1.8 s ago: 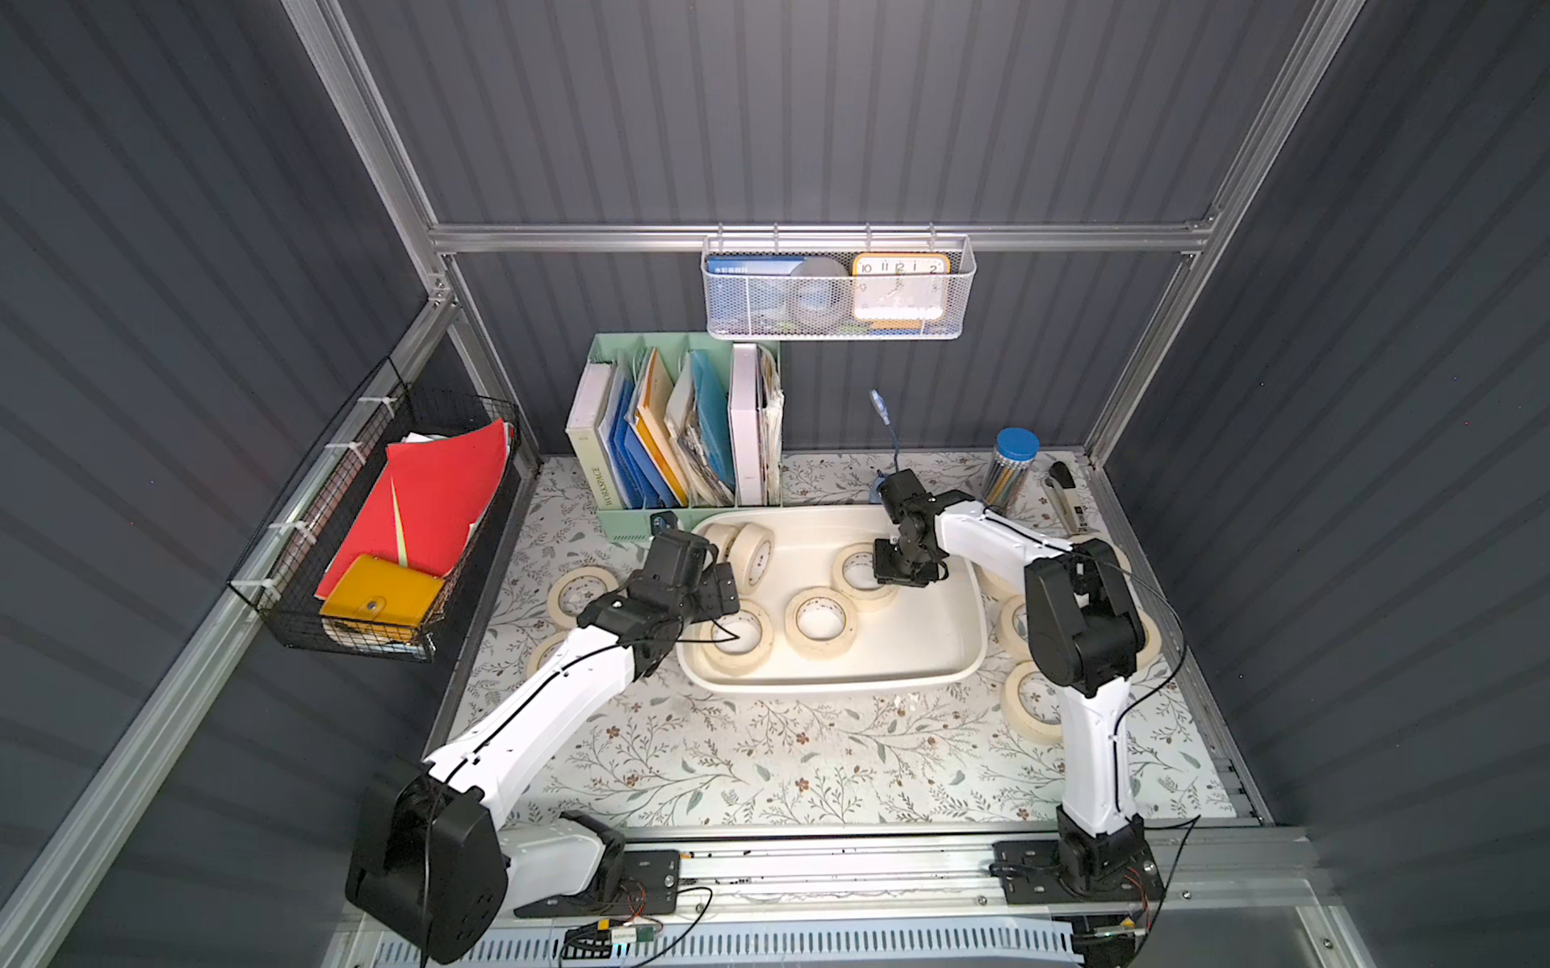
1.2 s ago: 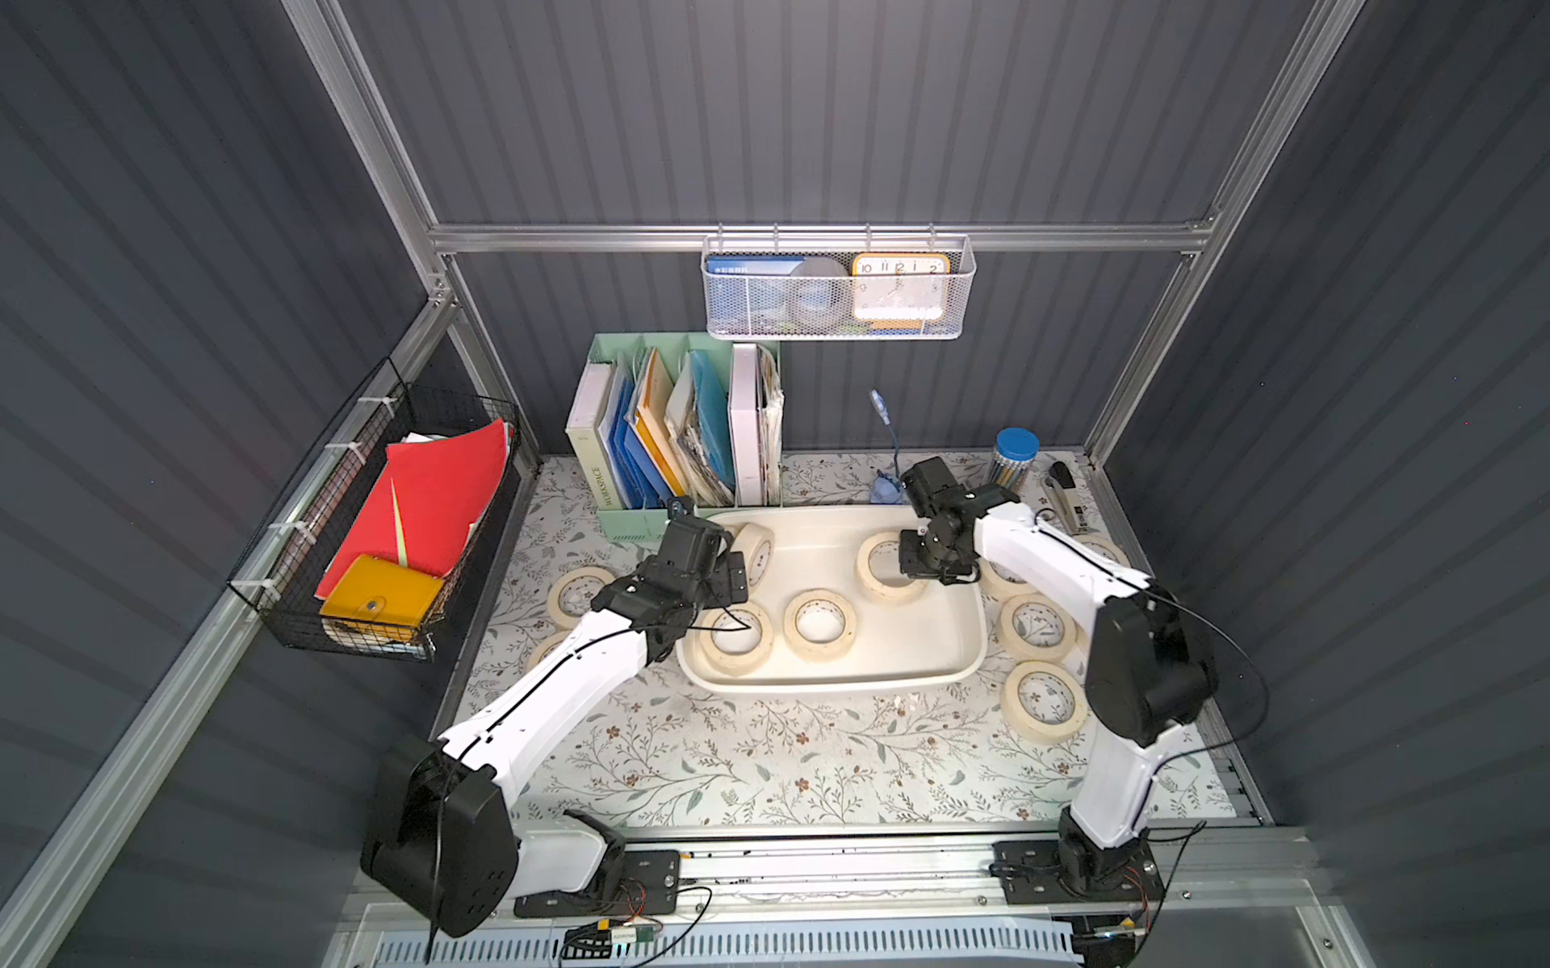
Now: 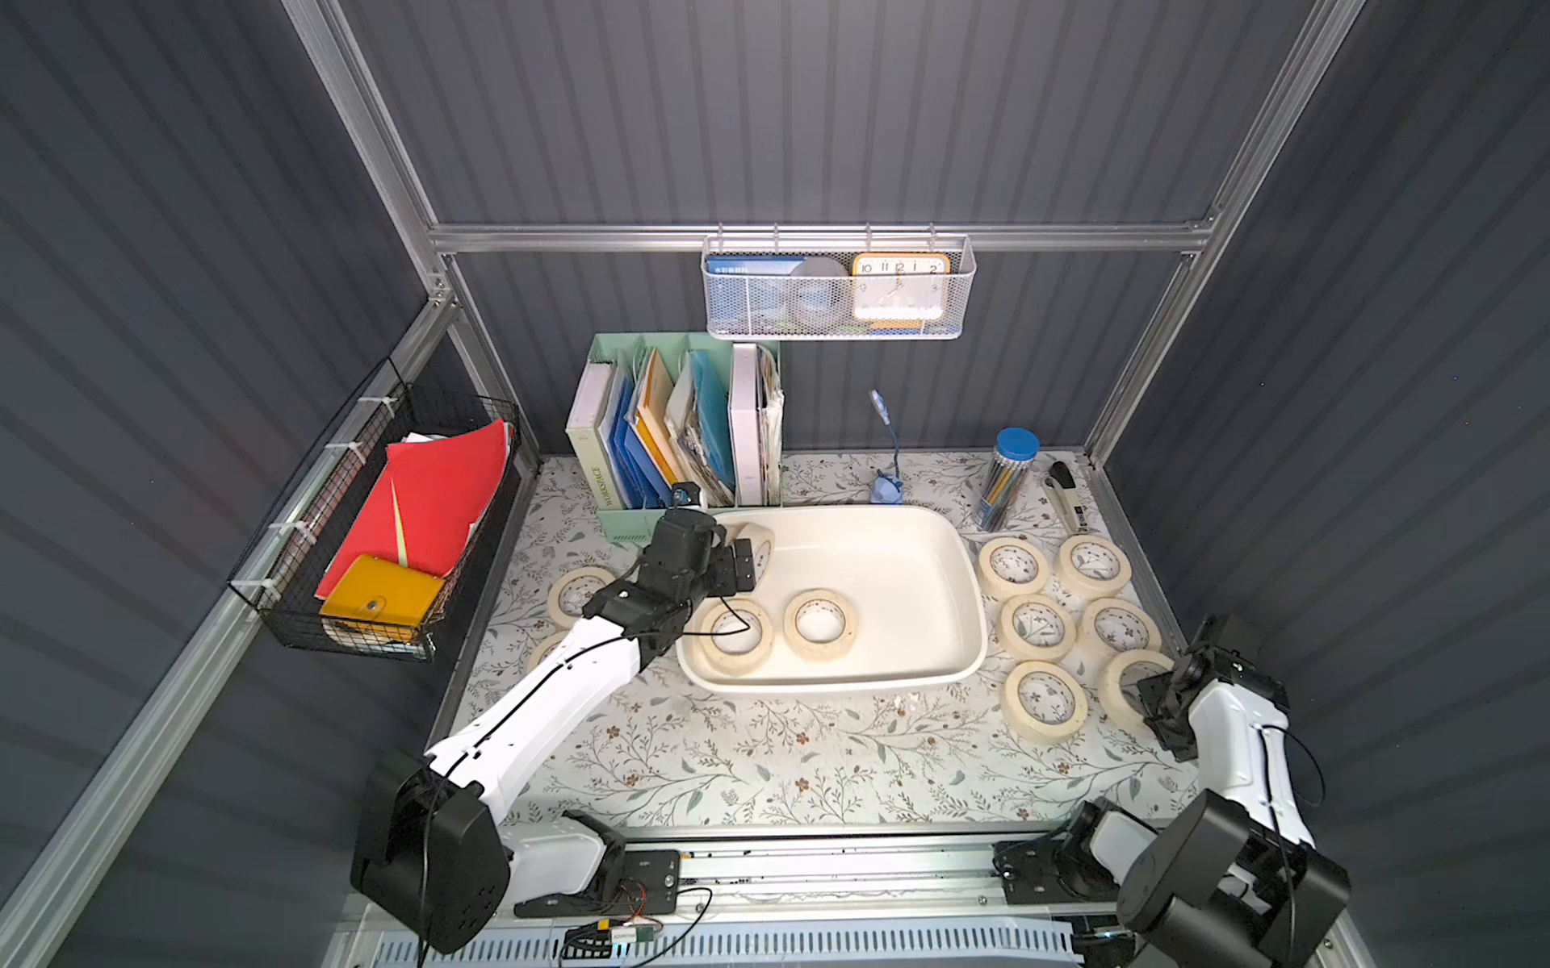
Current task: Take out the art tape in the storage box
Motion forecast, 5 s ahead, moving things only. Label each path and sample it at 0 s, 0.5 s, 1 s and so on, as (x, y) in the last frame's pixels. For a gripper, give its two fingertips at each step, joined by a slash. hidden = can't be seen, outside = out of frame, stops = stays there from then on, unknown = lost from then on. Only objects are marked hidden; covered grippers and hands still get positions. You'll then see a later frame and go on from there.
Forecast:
cream tape roll: (821, 622) (821, 622) (821, 622) (821, 622) (821, 622) (821, 623) (825, 623) (836, 620) (913, 578) (983, 714) (959, 719)
robot's left gripper: (684, 551)/(745, 548) (682, 553)/(744, 550) (679, 563)/(741, 560) (681, 575)/(742, 573) (678, 581)/(739, 578) (695, 598)/(755, 596) (715, 613)/(775, 613) (728, 623)/(787, 624) (740, 627)/(797, 629) (749, 604)/(806, 606) (743, 598)/(801, 599)
robot's right gripper: (1161, 720)/(1169, 735) (1155, 739)/(1163, 753) (1155, 704)/(1182, 747) (1077, 607)/(1116, 638) (883, 561)/(925, 558) (829, 622)/(865, 610) (834, 629)/(857, 623) (854, 613)/(866, 609) (935, 575)/(950, 572) (1007, 715)/(1024, 714) (983, 723)/(998, 724)

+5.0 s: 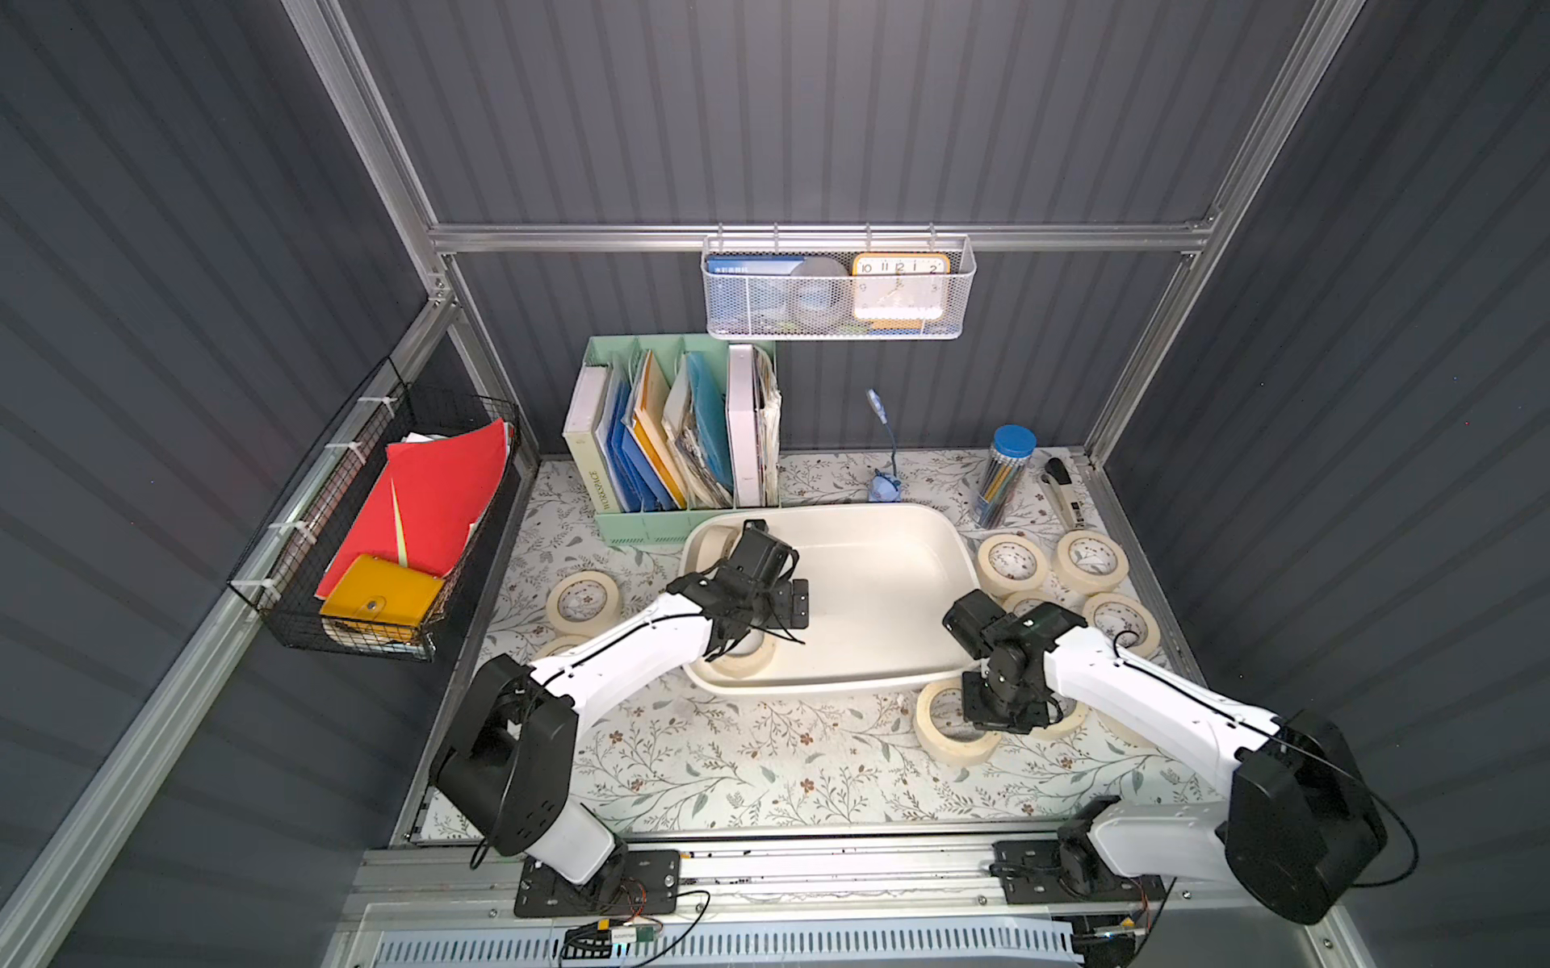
cream tape roll: (739, 641) (739, 641) (739, 641) (739, 641) (743, 630) (751, 612) (758, 593) hidden hidden hidden hidden
cream tape roll: hidden hidden hidden (751, 554) hidden hidden hidden (804, 569) stops
robot's left gripper: (743, 598)/(801, 599) (738, 598)/(796, 599) (733, 598)/(792, 599) (743, 623)/(799, 626) (757, 641)/(795, 644) (769, 638)/(782, 640) (789, 586)/(802, 590) (889, 673)/(900, 684) (903, 770)/(912, 784) (887, 775)/(896, 788) (885, 764)/(895, 778)
robot's right gripper: (983, 723)/(998, 724) (987, 731)/(1001, 734) (974, 707)/(1014, 719) (986, 637)/(1033, 648) (963, 644)/(1008, 651) (953, 633)/(996, 638) (950, 623)/(993, 629) (954, 622)/(997, 626) (973, 615)/(1017, 620) stops

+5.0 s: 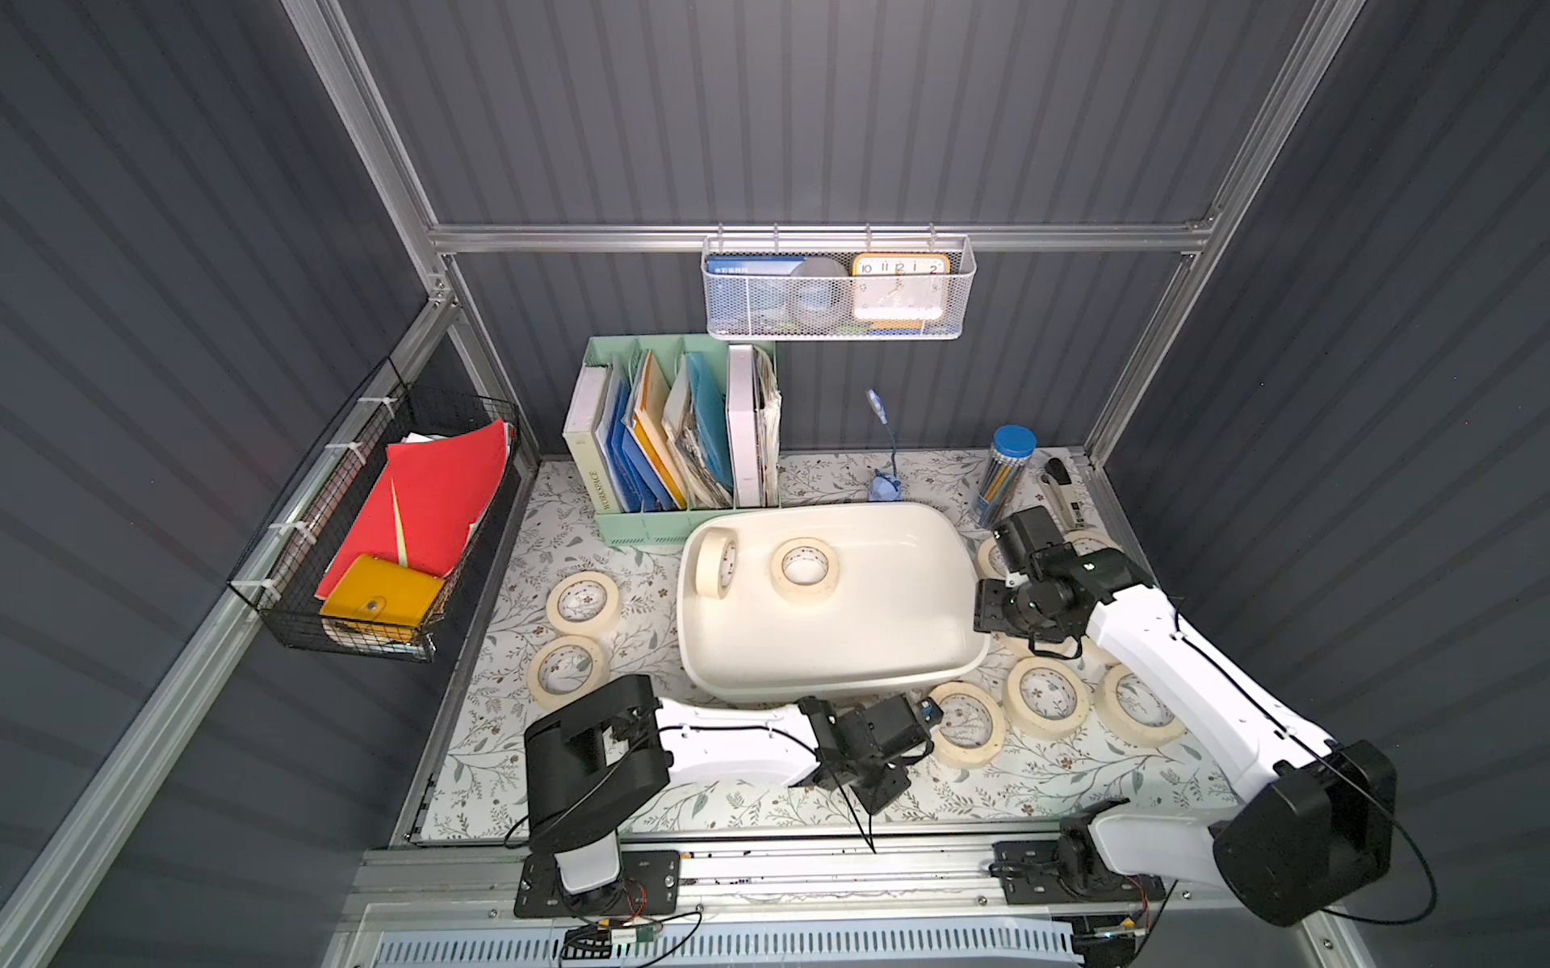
cream tape roll: (714, 559) (714, 559) (714, 559) hidden hidden (717, 564) (756, 571) (806, 580) (832, 571) (852, 549) (866, 553)
robot's left gripper: (885, 764)/(895, 778) (883, 730)/(911, 768) (866, 656)/(906, 701) (705, 555)/(755, 569) (685, 551)/(734, 558) (708, 553)/(730, 556) (728, 544)/(749, 545) (788, 593)/(806, 595) (809, 568)/(825, 567) (831, 540)/(842, 538) (835, 547)/(855, 548)
robot's right gripper: (979, 615)/(1022, 620) (962, 619)/(1004, 622) (907, 592)/(946, 592) (896, 593)/(933, 593) (896, 598)/(934, 597) (897, 601)/(934, 600) (897, 602)/(934, 600) (897, 603)/(935, 601) (891, 590)/(927, 590) (868, 556)/(900, 561) (880, 556)/(888, 557)

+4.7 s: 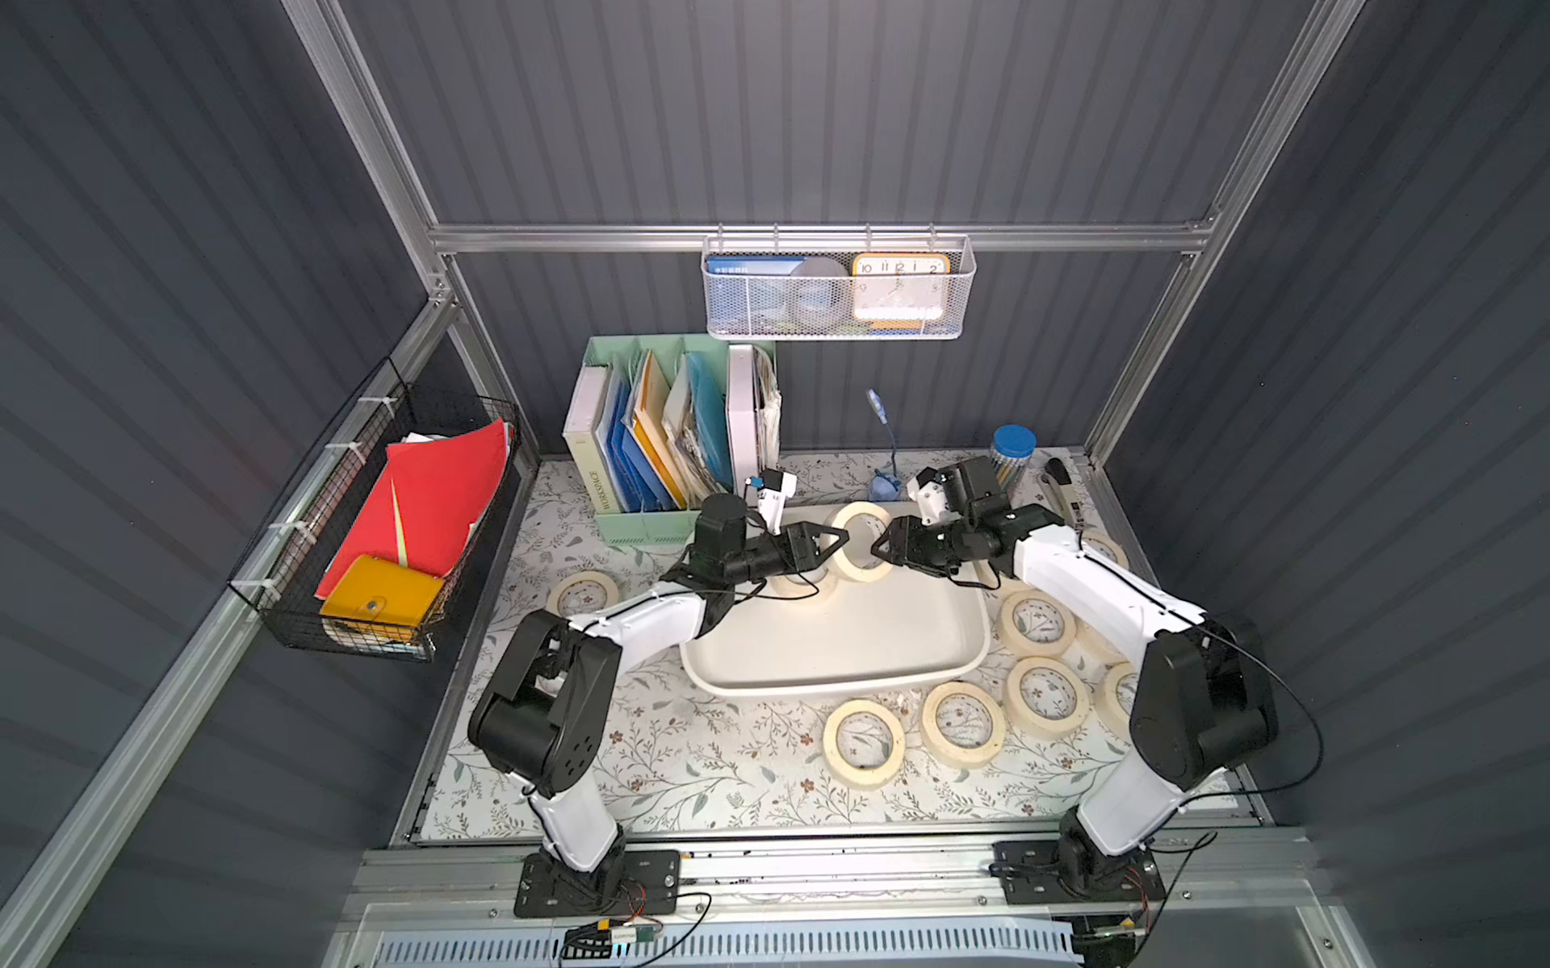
cream tape roll: (860, 540) (871, 562) (882, 584) (873, 587) (860, 586) (840, 608) (808, 665) (776, 723) (769, 744) stops
robot's left gripper: (836, 540)/(846, 539) (815, 536)/(851, 543) (831, 538)/(870, 554) (844, 565)/(870, 576) (849, 567)/(858, 571) (803, 560)/(814, 564) (779, 614)/(791, 620) (727, 732)/(739, 736) (743, 722)/(755, 725) (736, 712)/(772, 722) (735, 635)/(782, 645)
robot's right gripper: (872, 551)/(897, 556) (902, 560)/(912, 562) (902, 591)/(914, 591) (902, 589)/(914, 588) (887, 588)/(917, 589) (932, 533)/(979, 538) (959, 556)/(1007, 561) (964, 558)/(1012, 562) (967, 560)/(1015, 564) (963, 562)/(1010, 565) (866, 565)/(907, 561)

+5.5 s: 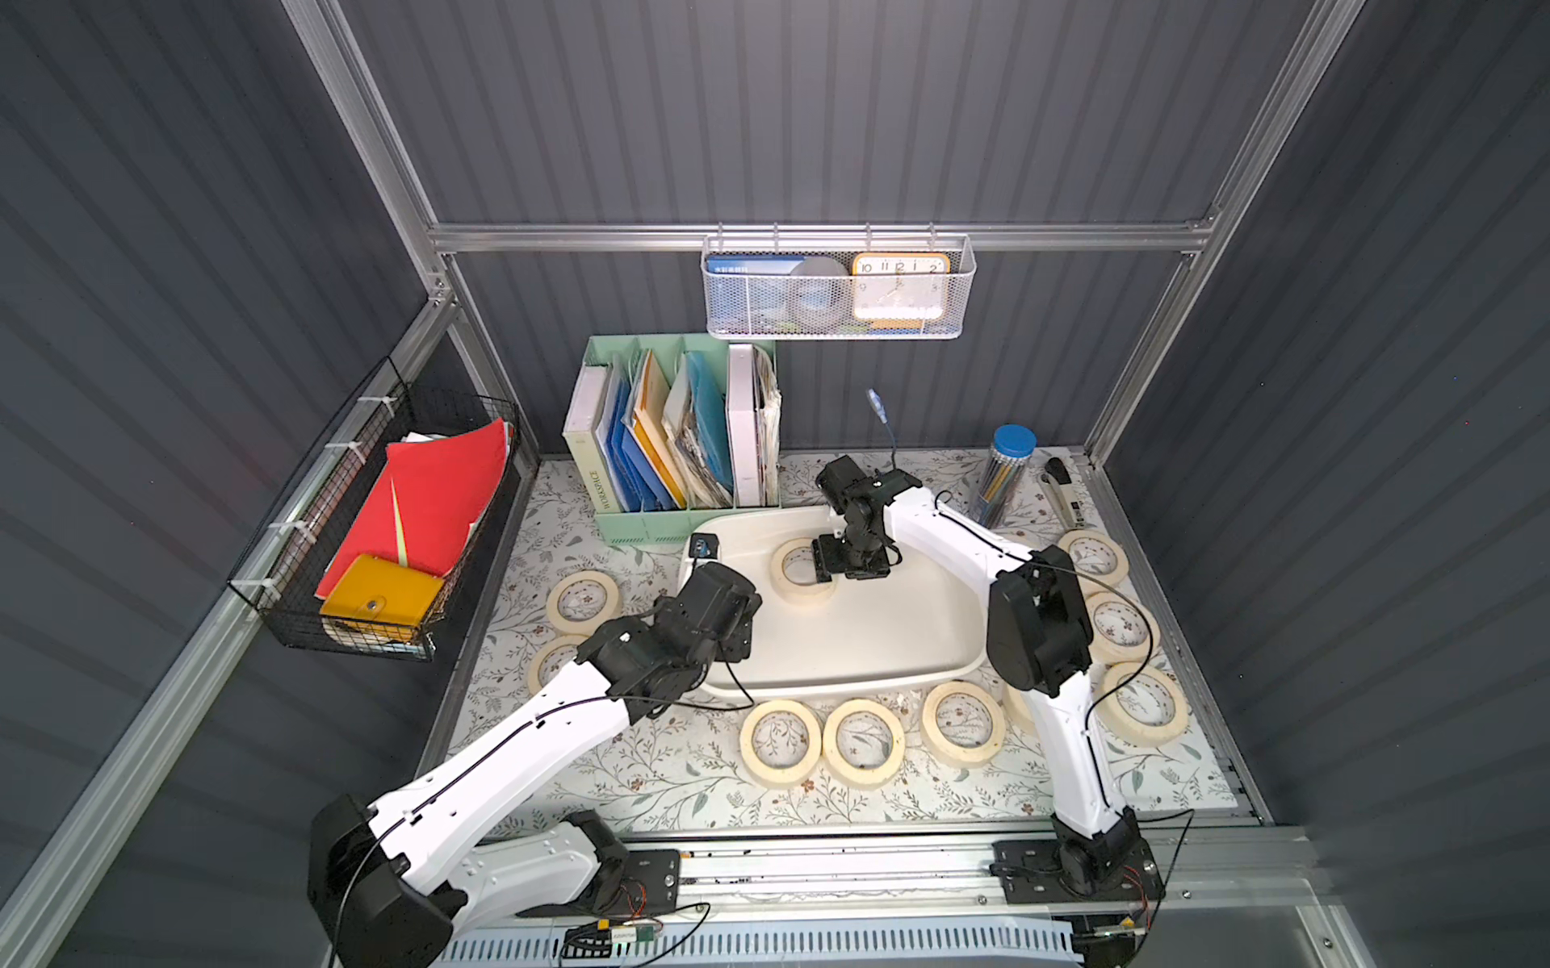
cream tape roll: (802, 569) (804, 580) (807, 591) (807, 603) (805, 611) (800, 608) (728, 611) (634, 649) (632, 709) (649, 721) (651, 721)
robot's left gripper: (687, 608)/(738, 611) (690, 596)/(748, 598) (710, 600)/(766, 605) (746, 595)/(798, 601) (766, 598)/(779, 600) (767, 596)/(779, 597) (709, 585)/(723, 585) (564, 669)/(578, 660) (592, 731)/(604, 722) (610, 740)/(626, 728) (605, 731)/(649, 700)
robot's right gripper: (818, 580)/(855, 576) (817, 577)/(835, 576) (841, 586)/(853, 585) (821, 594)/(833, 591) (818, 603)/(830, 599) (807, 592)/(846, 582) (883, 566)/(927, 563) (892, 584)/(935, 581) (910, 591)/(952, 590) stops

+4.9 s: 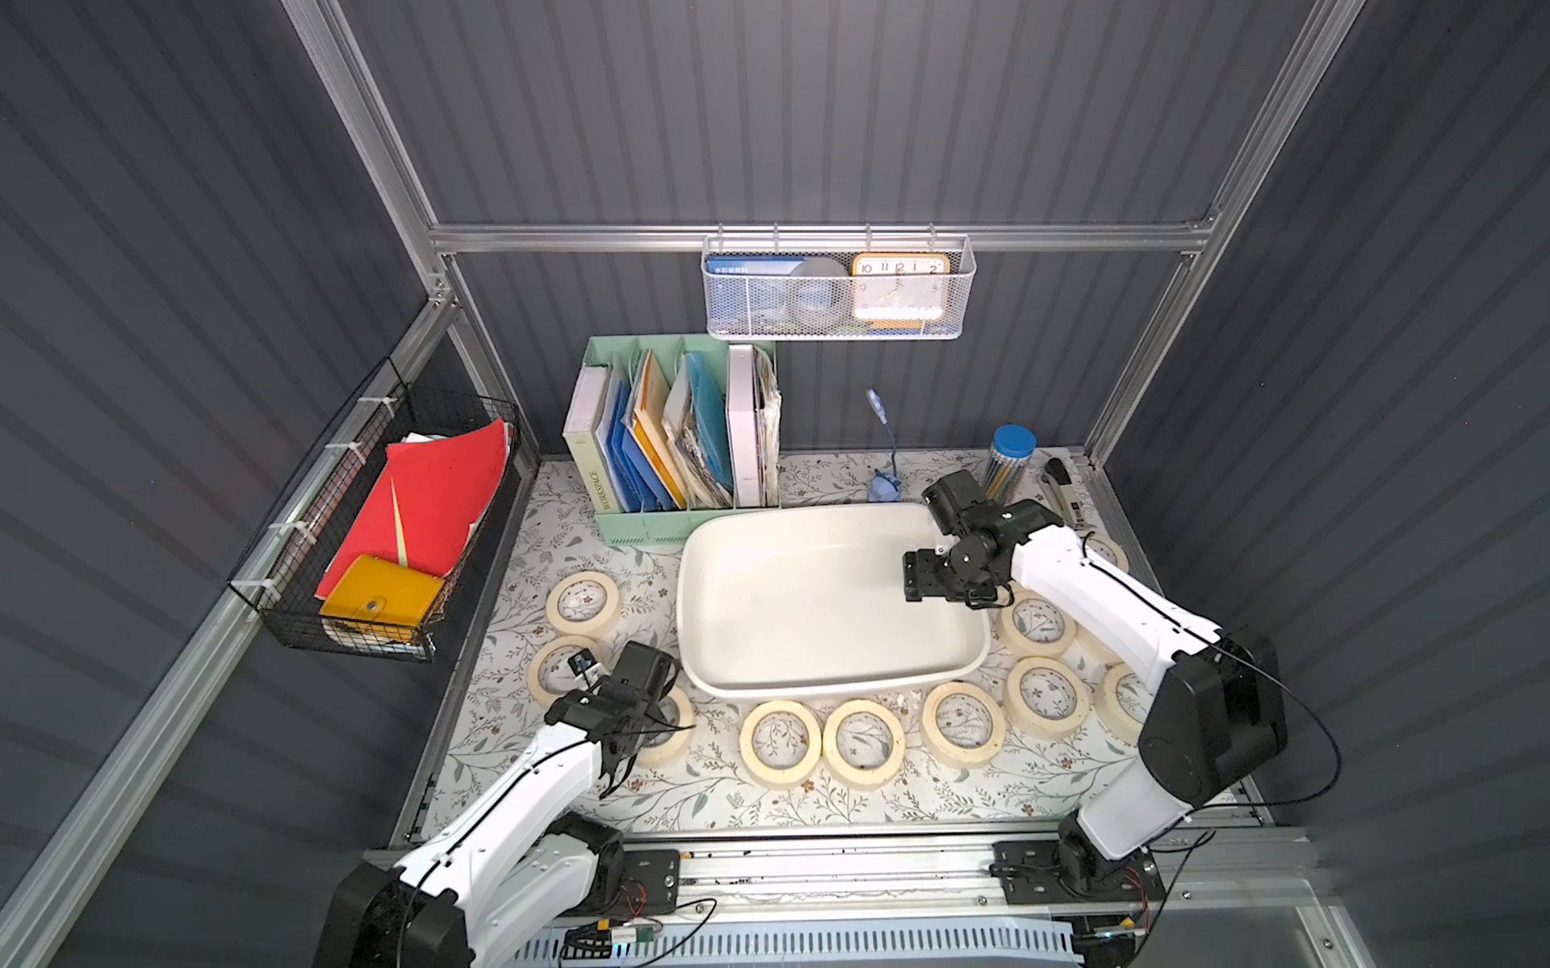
robot's left gripper: (610, 736)/(641, 714) (593, 641)/(655, 609) (570, 607)/(631, 590) (575, 613)/(631, 598) (585, 595)/(638, 582) stops
robot's right gripper: (906, 590)/(955, 589) (968, 567)/(1033, 569) (1055, 599)/(1118, 622) (1032, 589)/(1089, 607) (1019, 575)/(1074, 590) (1005, 575)/(1061, 585) stops

